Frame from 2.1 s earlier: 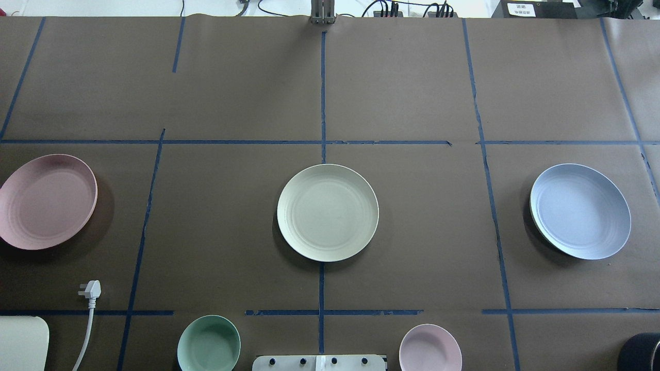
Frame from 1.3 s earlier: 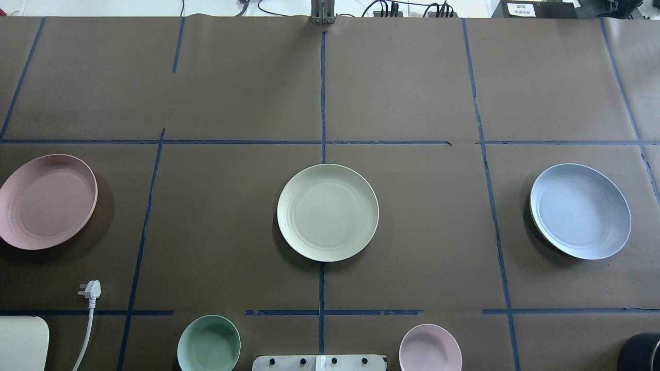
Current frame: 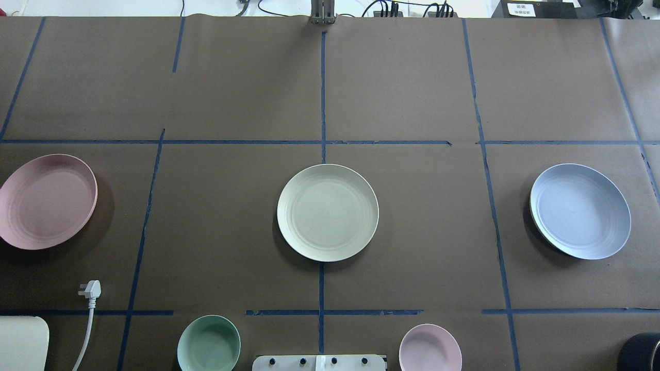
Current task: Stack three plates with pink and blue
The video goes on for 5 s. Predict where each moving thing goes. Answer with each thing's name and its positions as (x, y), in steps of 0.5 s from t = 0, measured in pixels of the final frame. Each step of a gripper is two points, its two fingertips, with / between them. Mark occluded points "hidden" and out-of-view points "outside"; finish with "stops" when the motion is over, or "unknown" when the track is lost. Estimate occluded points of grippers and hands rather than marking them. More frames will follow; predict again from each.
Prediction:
pink plate: (46, 202) (47, 202) (55, 202) (83, 195) (158, 167) (281, 170) (329, 193) (330, 202) (330, 210) stops
robot's left gripper: outside outside/(21, 198) (15, 201)/(23, 201) (46, 191)/(48, 190) (121, 151)/(122, 150) (238, 176)/(239, 175) (279, 197)/(281, 197) (281, 206)/(283, 206) (266, 216)/(285, 213) (197, 175)/(231, 170) (50, 130)/(87, 141)

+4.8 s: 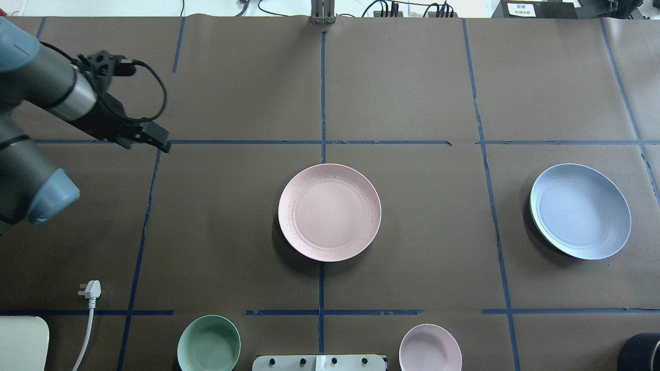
robot's left gripper: (126, 144)/(162, 149) outside outside outside stops

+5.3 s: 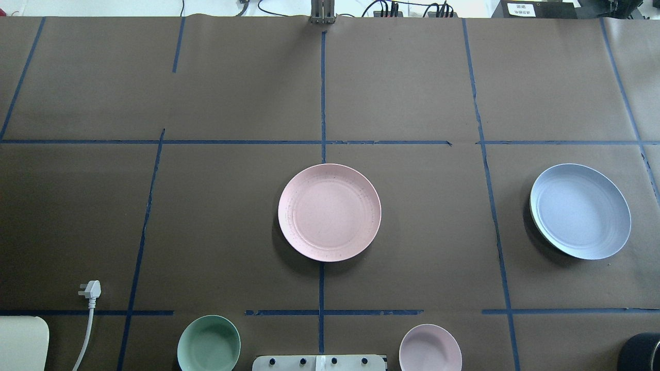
light blue plate: (581, 211) (581, 211) (581, 211) (574, 207) (540, 182) (506, 158) (435, 158) (360, 189) (335, 212) (331, 215) (330, 214)
robot's right gripper: (655, 204)/outside (624, 215)/(653, 218) (605, 217)/(632, 219) (608, 219)/(615, 219) (602, 215)/(605, 215) (561, 175)/(562, 175) (477, 160)/(479, 161) (398, 197)/(400, 198) (374, 221)/(376, 222) (373, 209)/(391, 216) (386, 176)/(425, 188)

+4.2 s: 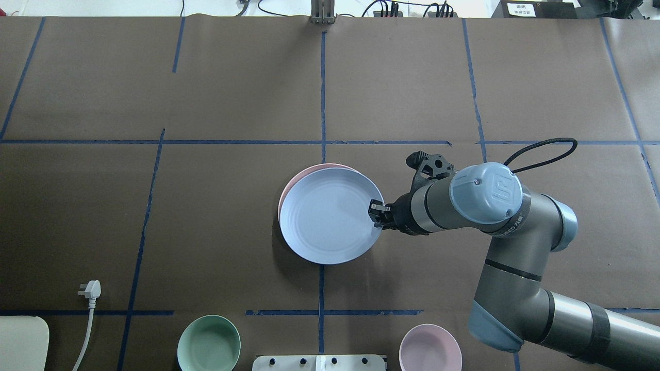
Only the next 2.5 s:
robot's right gripper: (374, 221)/(377, 222) (375, 193)/(405, 205) (412, 160)/(452, 170) (533, 139)/(573, 137) outside outside

